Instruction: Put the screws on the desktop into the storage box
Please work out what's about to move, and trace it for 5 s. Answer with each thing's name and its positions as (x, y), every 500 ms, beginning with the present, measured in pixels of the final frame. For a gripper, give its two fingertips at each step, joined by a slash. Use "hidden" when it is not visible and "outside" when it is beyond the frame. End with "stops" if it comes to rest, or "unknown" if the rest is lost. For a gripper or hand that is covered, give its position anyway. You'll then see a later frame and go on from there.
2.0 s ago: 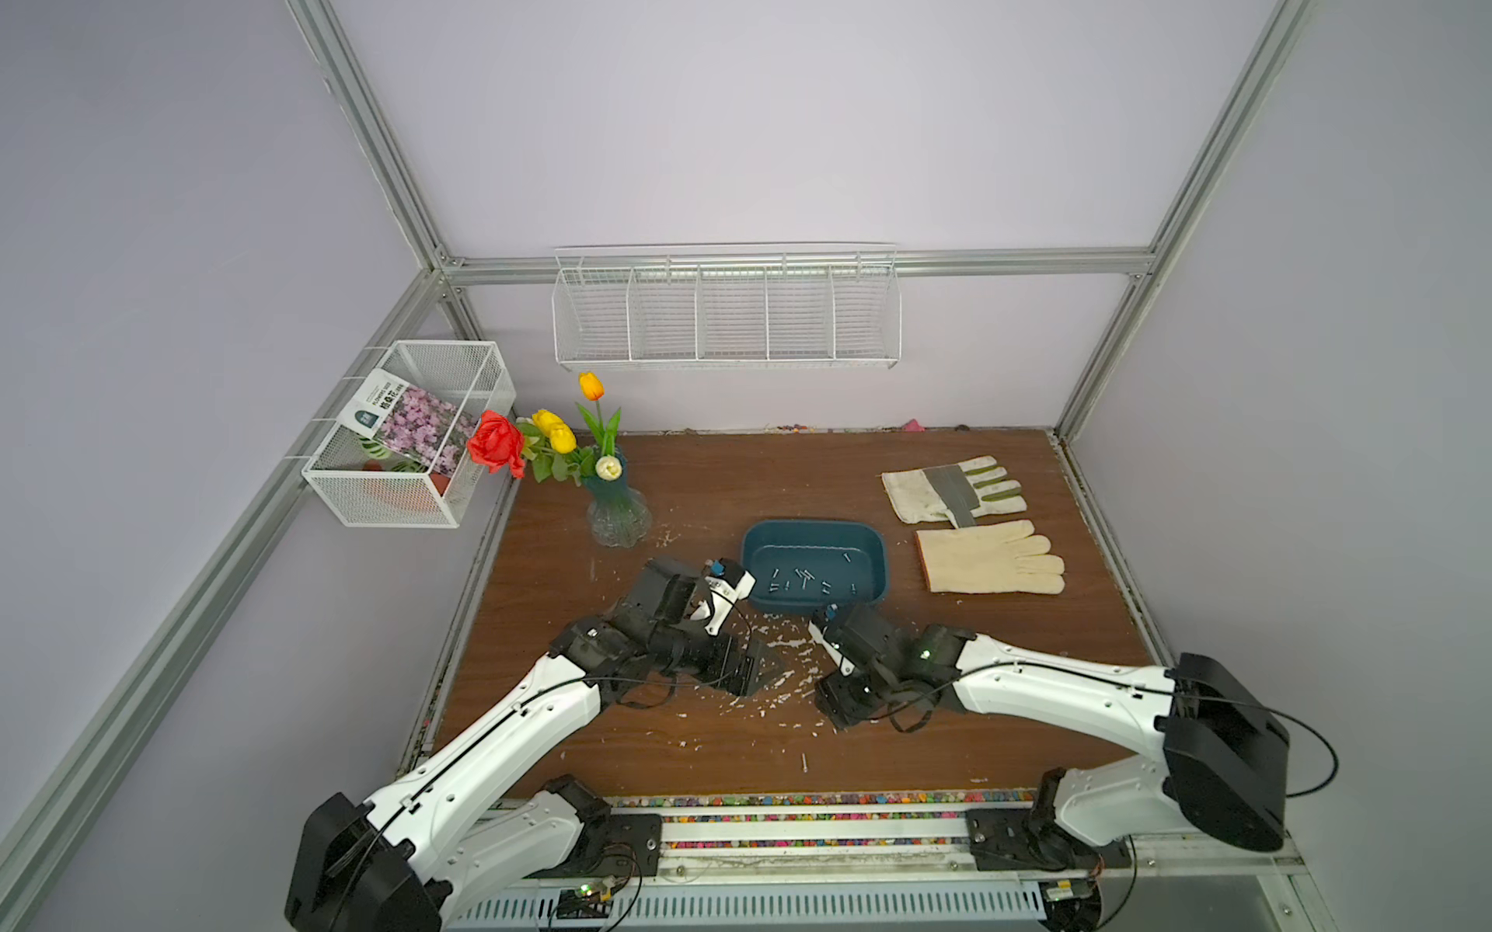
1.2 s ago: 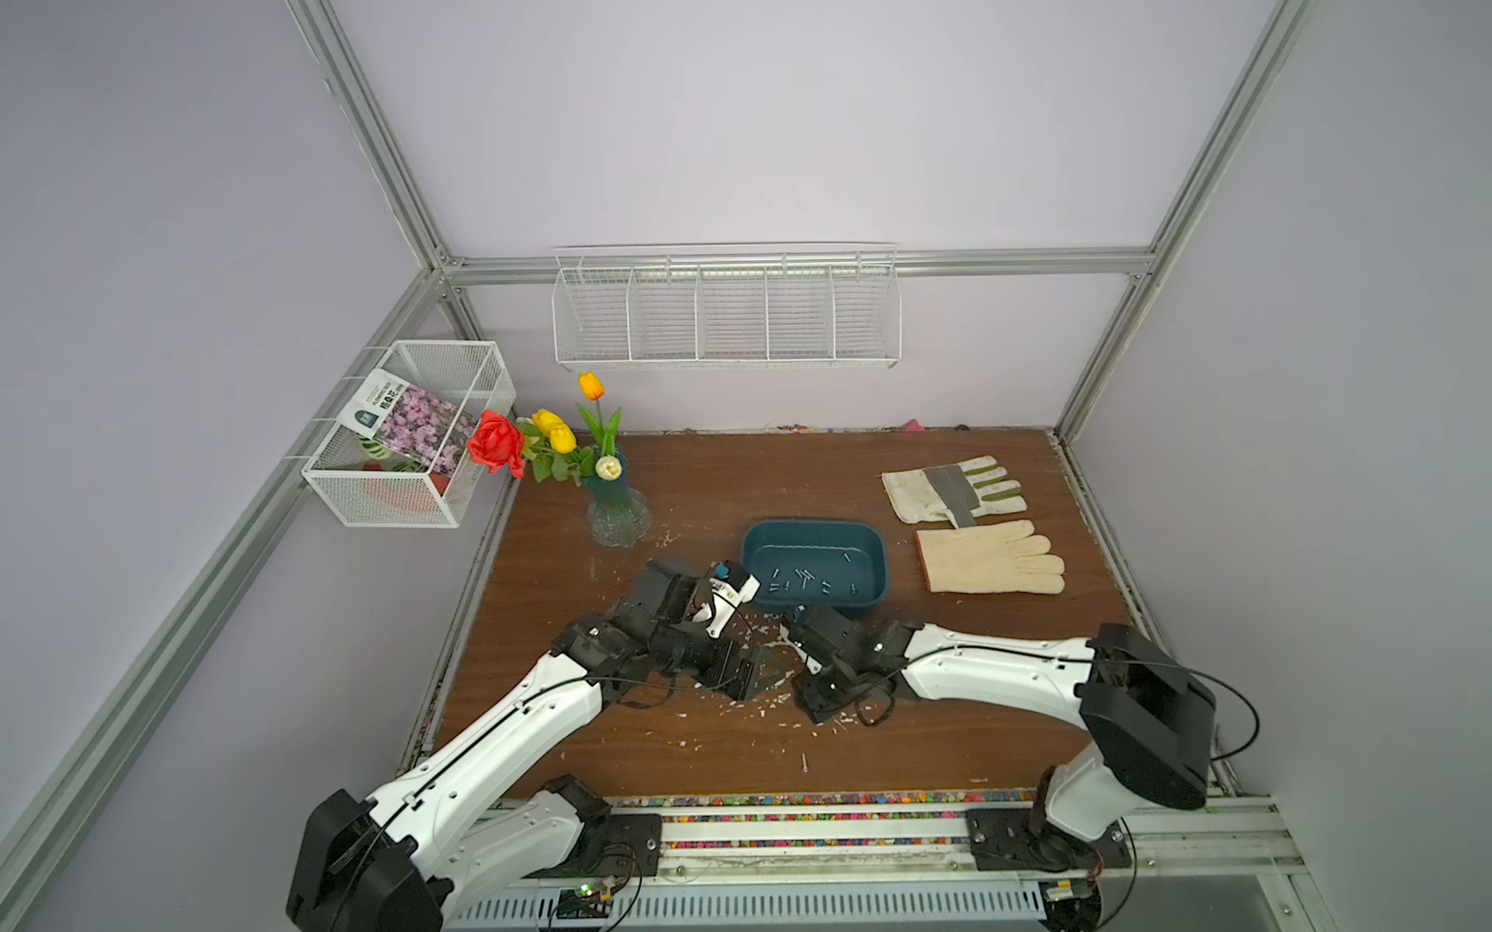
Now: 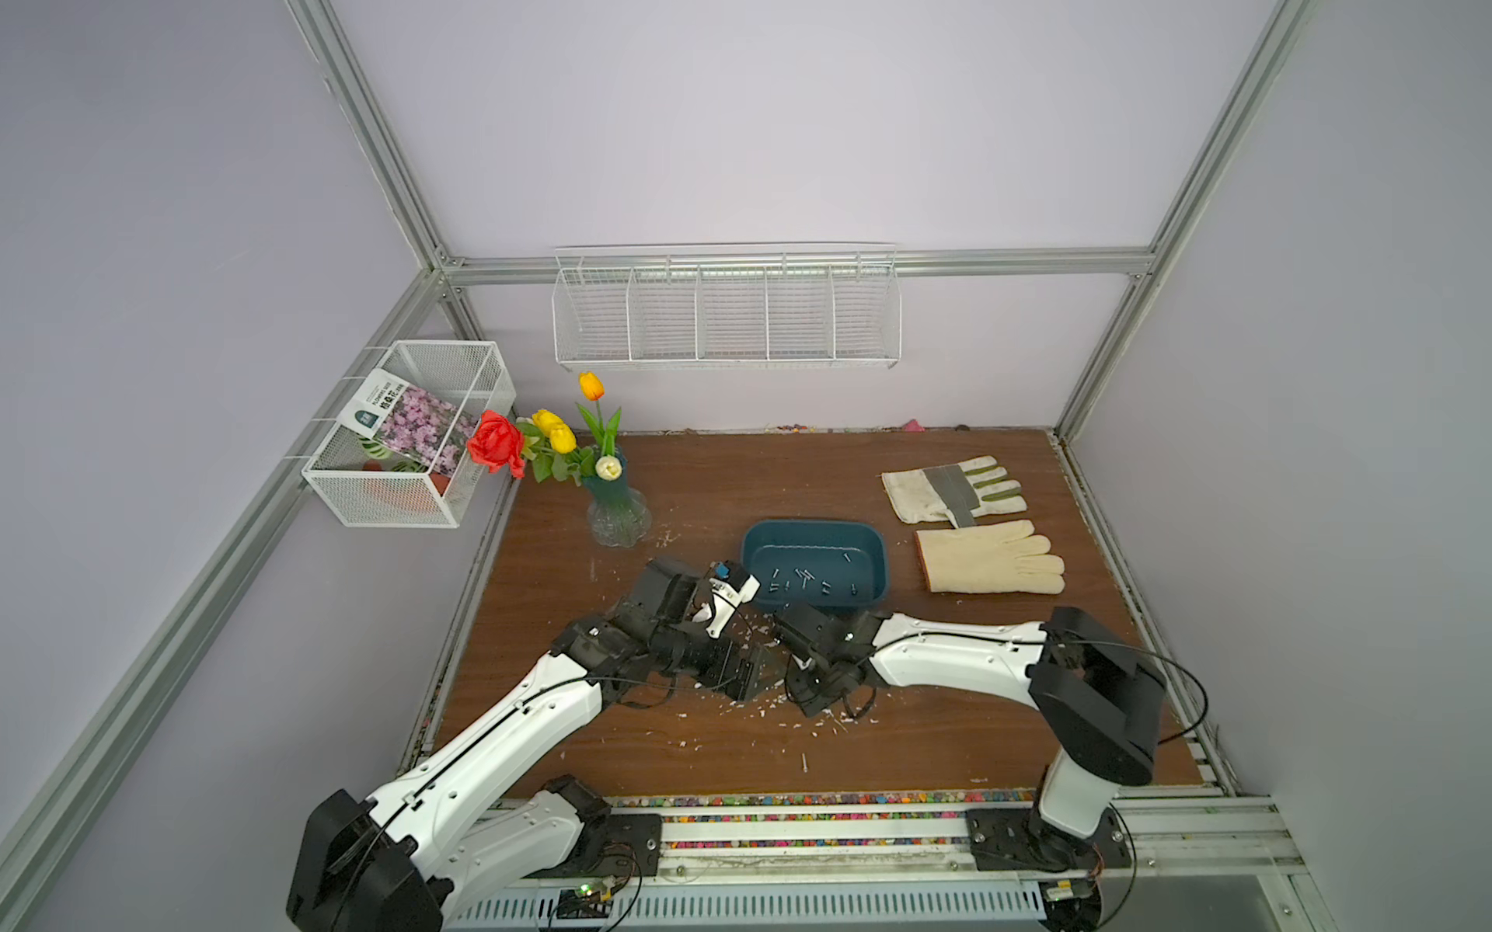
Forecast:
right gripper: (797, 699)/(807, 708) (797, 699)/(804, 706) (800, 701)/(804, 706) (800, 701)/(804, 706) (803, 697)/(808, 701) (822, 673)/(827, 678) (836, 643)/(840, 648) (836, 635)/(840, 640) (830, 646)/(835, 651) stops

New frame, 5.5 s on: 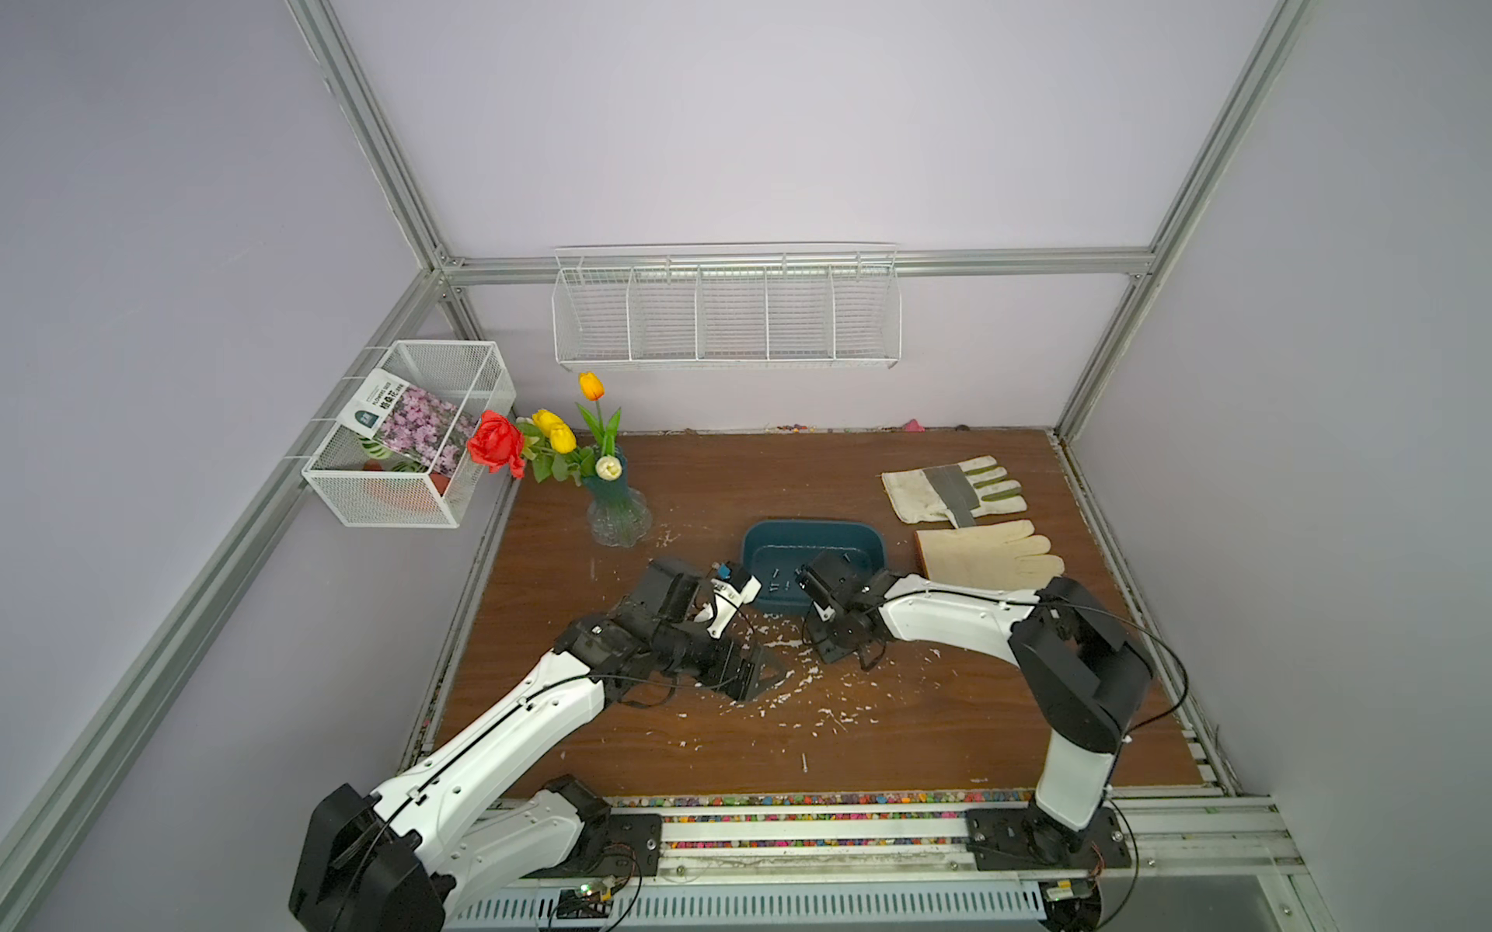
right gripper: (823, 650)/(828, 655) (825, 652)/(829, 656) (828, 634)/(833, 638) (828, 603)/(834, 611) (831, 592)/(840, 605) (834, 588)/(848, 608) (844, 616)/(868, 641) (853, 643)/(888, 673) stops

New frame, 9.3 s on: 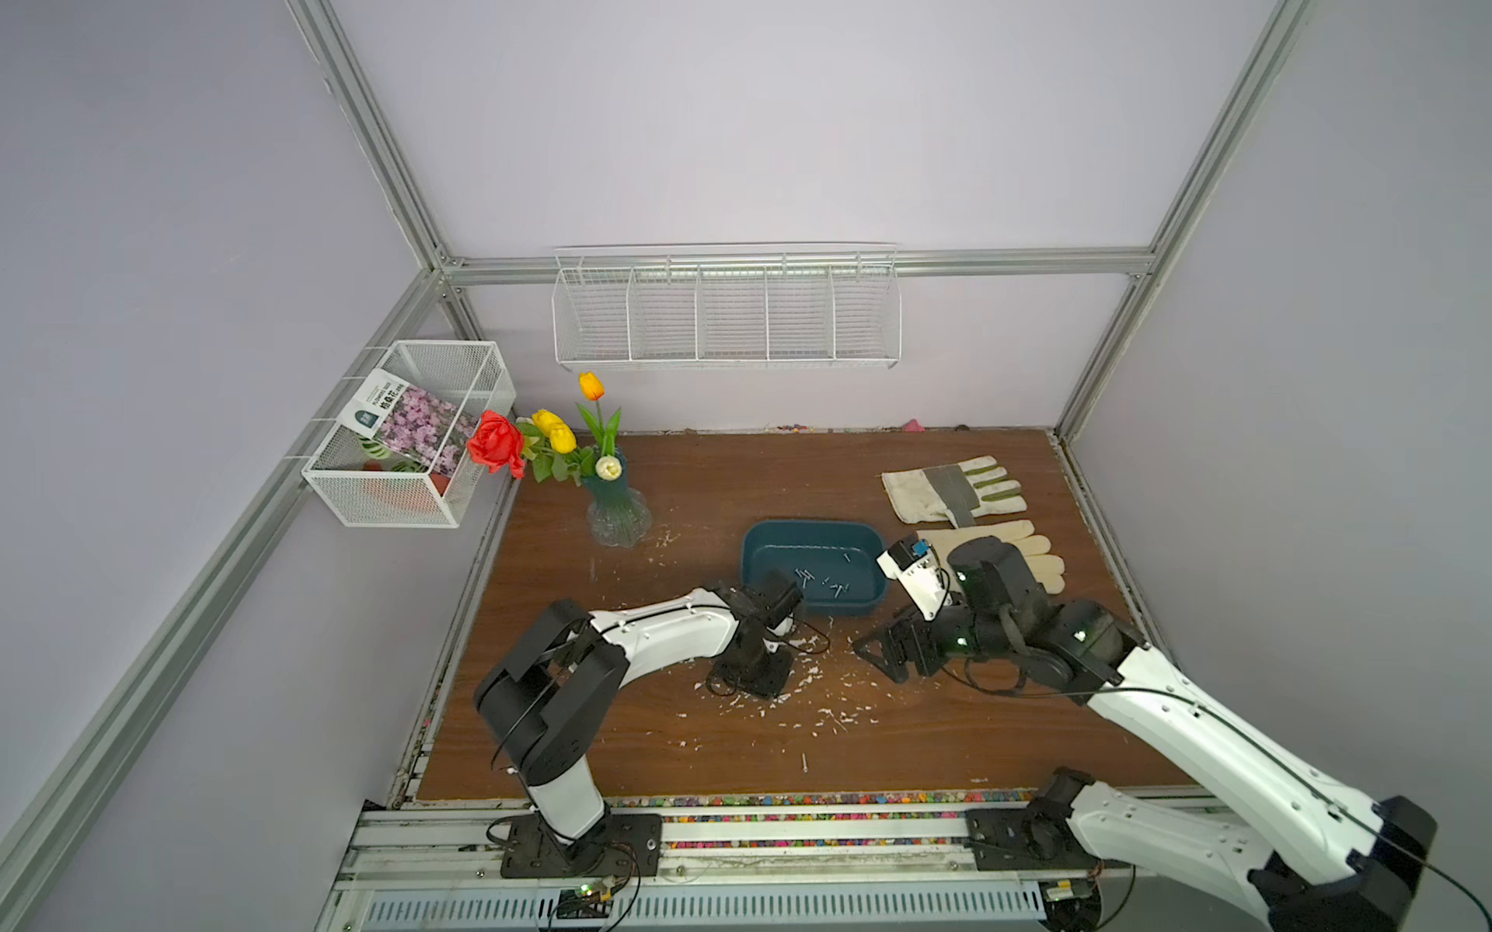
left gripper: (774, 685)/(769, 690) (776, 683)/(772, 687) (776, 683)/(772, 687) (776, 680)/(774, 683) (780, 673)/(778, 675) (783, 613)/(780, 616) (785, 563)/(779, 566) (778, 573)/(769, 589) (773, 617)/(761, 643) (766, 638)/(758, 668) (765, 641)/(758, 671)
right gripper: (851, 643)/(886, 673) (851, 643)/(886, 673) (851, 643)/(886, 673) (851, 643)/(886, 673) (851, 643)/(886, 673) (853, 643)/(888, 673) (855, 643)/(890, 673) (844, 660)/(876, 688) (819, 681)/(844, 707) (795, 685)/(816, 709) (785, 681)/(806, 703)

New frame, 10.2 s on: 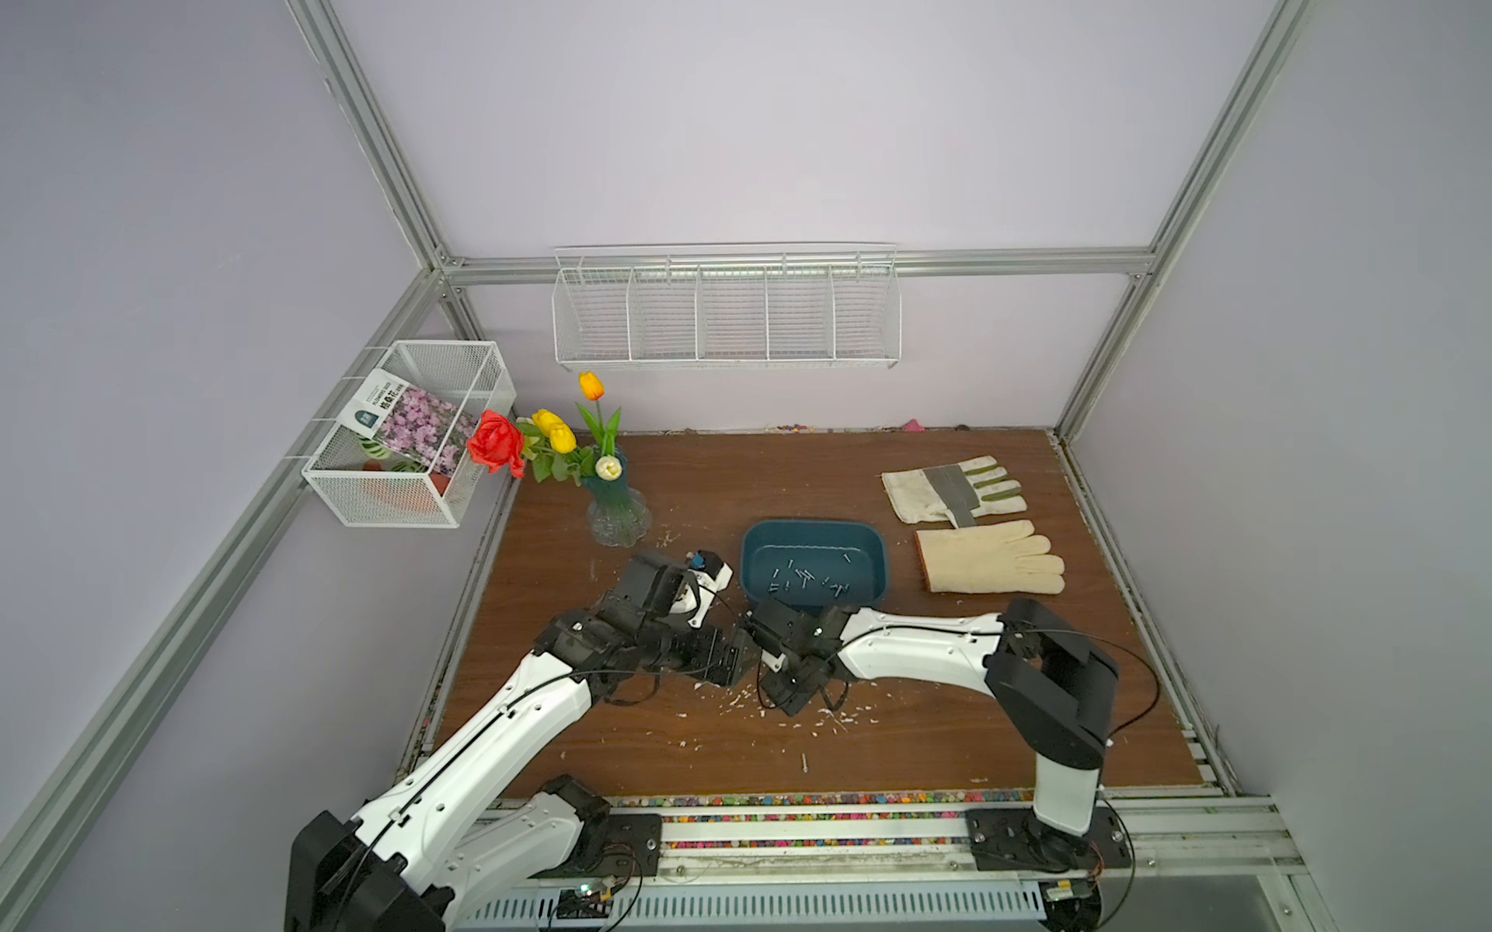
left gripper: (753, 655)/(744, 685) (755, 650)/(746, 680) (762, 641)/(753, 671) (762, 641)/(753, 671) (775, 645)/(763, 676) (798, 663)/(782, 693) (821, 701)/(807, 727) (826, 749)/(812, 767) (816, 760)/(802, 769) stops
right gripper: (779, 701)/(783, 706) (781, 699)/(786, 704) (814, 643)/(818, 648) (818, 589)/(823, 594) (827, 594)/(847, 618) (858, 621)/(881, 652) (871, 616)/(891, 651) (865, 627)/(892, 660) (853, 656)/(891, 681) stops

